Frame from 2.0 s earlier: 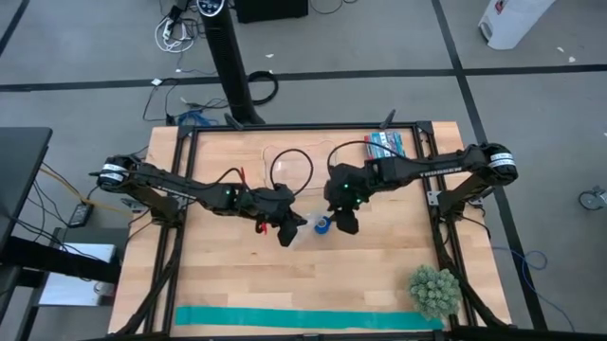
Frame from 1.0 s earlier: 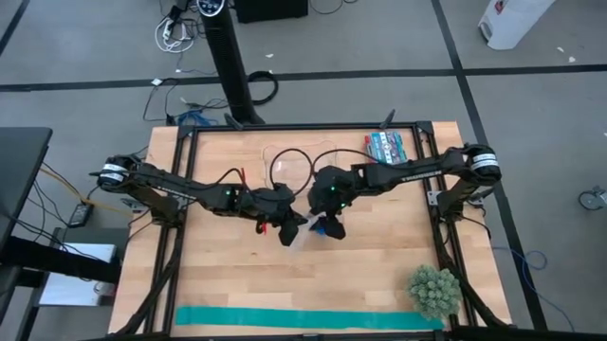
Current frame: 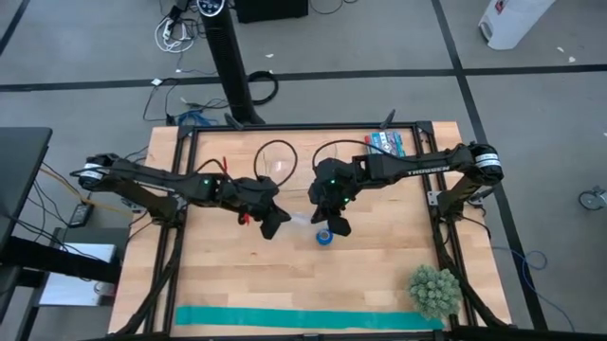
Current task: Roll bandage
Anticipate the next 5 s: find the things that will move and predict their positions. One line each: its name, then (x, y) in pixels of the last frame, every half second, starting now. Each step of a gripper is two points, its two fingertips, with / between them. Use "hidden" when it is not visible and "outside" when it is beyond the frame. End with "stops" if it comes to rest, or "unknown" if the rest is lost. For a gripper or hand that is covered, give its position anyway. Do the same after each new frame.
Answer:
clear plastic bag: (299, 225) (302, 226) (300, 228) (300, 228) (301, 228) (301, 229) (299, 232) (298, 234) (296, 236) (292, 242) (289, 247)
robot's left gripper: (290, 217)/(291, 219) (285, 210)/(289, 217) (288, 212)/(290, 223) (294, 212)/(296, 222) (293, 209)/(293, 210) (301, 211)/(302, 211) (295, 212)/(295, 212) (291, 215)/(291, 215) (290, 219)/(290, 219) (289, 227)/(289, 227) (285, 233)/(285, 233)
robot's right gripper: (312, 223)/(312, 223) (316, 223)/(316, 223) (313, 224)/(313, 224) (308, 222)/(308, 222) (307, 225)/(306, 219) (307, 234)/(300, 218) (305, 247)/(297, 231) (307, 238)/(301, 223) (325, 231)/(322, 217) (329, 240)/(329, 227) (327, 238)/(327, 225)

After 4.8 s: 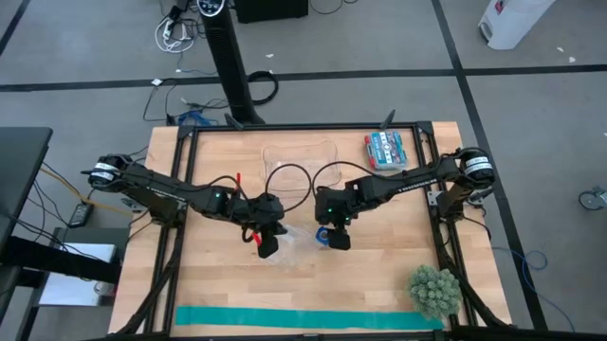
blue bandage roll: (324, 237) (323, 236) (323, 234) (323, 232) (321, 227) (318, 219) (312, 218) (314, 218) (317, 213) (326, 217) (322, 209)
clear plastic bag: (289, 246) (289, 247) (289, 247) (289, 247) (292, 245) (297, 242) (300, 234) (294, 227) stops
robot's left gripper: (287, 232)/(287, 232) (285, 233)/(285, 233) (285, 233)/(285, 233) (285, 232)/(285, 233) (288, 230)/(288, 231) (291, 227)/(291, 227) (293, 219)/(293, 219) stops
robot's right gripper: (326, 238)/(326, 224) (325, 237)/(325, 224) (325, 239)/(326, 226) (323, 231)/(323, 230) (321, 222)/(321, 222) (318, 215)/(318, 215) (313, 215)/(313, 215) (312, 215)/(312, 215) (319, 210)/(319, 210) (326, 214)/(326, 214) (321, 209)/(321, 209)

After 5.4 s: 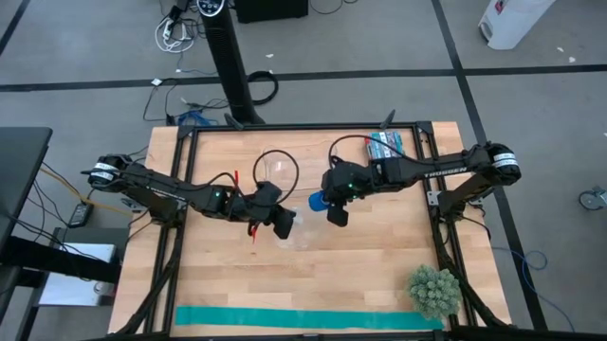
blue bandage roll: (319, 201) (317, 197) (312, 200) (310, 208) (309, 205) (318, 215) (323, 216) (327, 213) (321, 207) (317, 210) (320, 219)
clear plastic bag: (294, 227) (291, 221) (289, 218) (290, 213) (295, 199) (298, 200) (301, 218) (301, 241) (302, 241) (307, 241) (307, 244)
robot's left gripper: (295, 214)/(295, 214) (300, 208)/(300, 208) (300, 204)/(300, 204) (301, 203)/(301, 203) (305, 215)/(305, 215) (304, 221)/(304, 221) (303, 226)/(303, 226) (299, 229)/(299, 229) (301, 221)/(301, 221) (305, 216)/(305, 216) (307, 217)/(307, 217)
robot's right gripper: (320, 198)/(320, 198) (318, 192)/(318, 192) (313, 197)/(313, 197) (310, 205)/(310, 205) (306, 206)/(306, 206) (316, 213)/(316, 213) (326, 214)/(326, 214) (327, 210)/(327, 210) (322, 204)/(322, 204) (317, 209)/(317, 209) (315, 217)/(315, 217)

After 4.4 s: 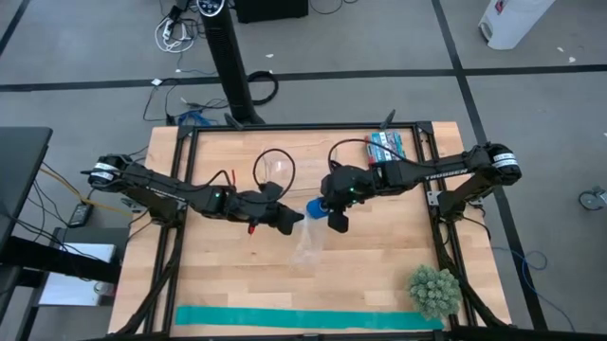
blue bandage roll: (317, 208) (319, 217) (322, 224) (321, 217) (316, 211) (315, 209) (317, 213) (320, 220) (320, 223) (321, 219) (342, 221)
clear plastic bag: (307, 241) (307, 244) (307, 246) (304, 242) (300, 239) (299, 237) (302, 237) (308, 236) (313, 233) (318, 230) (337, 231)
robot's left gripper: (304, 216)/(304, 216) (307, 216)/(307, 216) (306, 219)/(306, 219) (309, 220)/(309, 220) (309, 221)/(309, 222) (309, 221)/(309, 221) (309, 217)/(309, 217) (310, 213)/(310, 213) (311, 208)/(311, 208) (313, 201)/(313, 201) (331, 202)/(331, 203)
robot's right gripper: (317, 205)/(317, 205) (315, 214)/(315, 214) (321, 221)/(321, 221) (319, 213)/(319, 213) (314, 204)/(314, 204) (313, 208)/(313, 208) (314, 208)/(314, 208) (321, 221)/(321, 221) (314, 221)/(314, 221) (318, 217)/(318, 217) (341, 218)/(341, 218)

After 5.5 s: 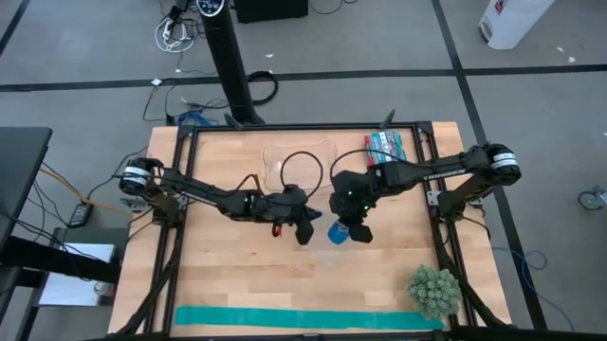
blue bandage roll: (339, 232) (344, 233) (354, 235) (352, 232) (345, 228) (339, 224) (335, 219) (334, 216) (332, 215) (331, 212) (328, 210)
clear plastic bag: (335, 242) (340, 238) (351, 236) (350, 231) (348, 225) (343, 220) (337, 215) (335, 211) (333, 209) (332, 206) (331, 204)
robot's left gripper: (321, 214)/(321, 214) (328, 209)/(328, 209) (342, 214)/(342, 214) (343, 211)/(343, 212) (344, 210)/(344, 210) (341, 208)/(341, 208) (334, 200)/(334, 200) (331, 198)/(331, 198) stops
robot's right gripper: (338, 231)/(338, 231) (341, 231)/(341, 231) (357, 231)/(357, 230) (356, 234)/(354, 226) (368, 223)/(367, 215) (369, 224)/(369, 217) (356, 207)/(356, 201) (336, 198)/(336, 191) (332, 198)/(332, 192) (328, 196)/(328, 195) (333, 195)/(333, 195)

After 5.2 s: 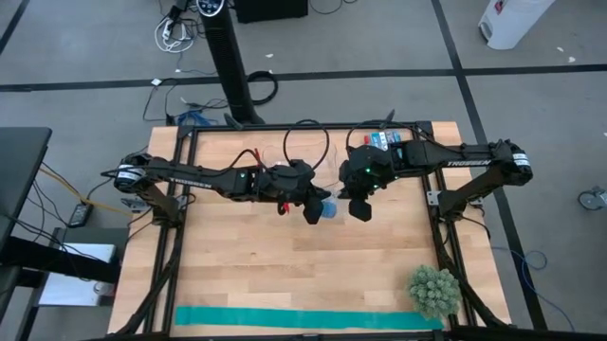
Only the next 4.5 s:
blue bandage roll: (326, 209) (323, 207) (320, 204) (321, 200) (319, 190) (311, 183) (305, 180) stops
clear plastic bag: (330, 203) (329, 201) (329, 199) (328, 192) (323, 179) (315, 172) (308, 169) (305, 170) stops
robot's left gripper: (330, 194)/(330, 194) (327, 189)/(327, 189) (321, 182)/(321, 183) (321, 183)/(321, 183) (317, 164)/(317, 164) (301, 155)/(301, 155) (289, 152)/(289, 152) (292, 163)/(292, 163) (290, 169)/(290, 169) (288, 165)/(294, 171)
robot's right gripper: (339, 198)/(339, 198) (352, 206)/(352, 206) (356, 207)/(356, 207) (349, 203)/(350, 196) (350, 183)/(352, 174) (350, 183)/(352, 174) (349, 182)/(352, 174) stops

